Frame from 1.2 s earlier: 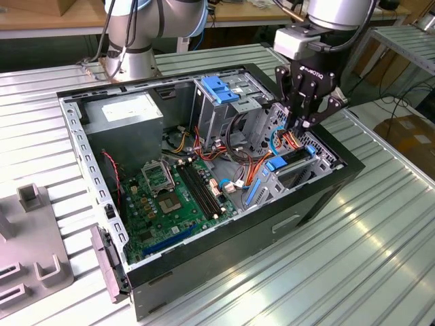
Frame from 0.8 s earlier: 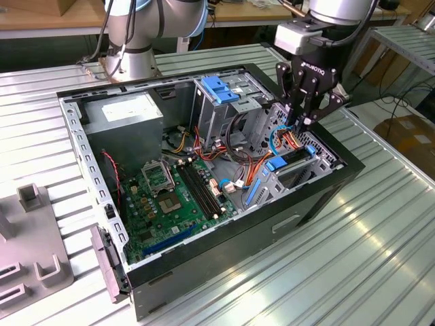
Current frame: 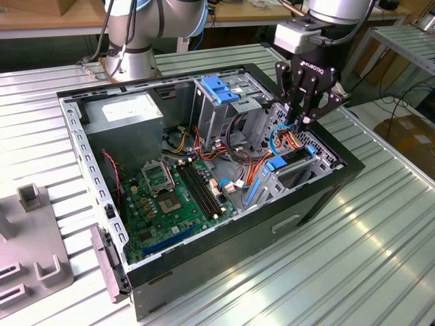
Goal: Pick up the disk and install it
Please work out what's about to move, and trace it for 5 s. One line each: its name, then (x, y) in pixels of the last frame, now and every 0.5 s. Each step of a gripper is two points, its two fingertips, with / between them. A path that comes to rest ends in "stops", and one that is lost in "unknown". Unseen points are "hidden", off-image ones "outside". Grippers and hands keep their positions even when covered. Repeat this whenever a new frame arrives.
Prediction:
gripper: (291, 123)/(300, 130) (290, 125)/(299, 132) (291, 131)/(295, 133) (291, 132)/(294, 134) (292, 137)/(295, 139) (293, 140)/(295, 142) (293, 143)/(295, 145) (292, 145)/(295, 147) stops

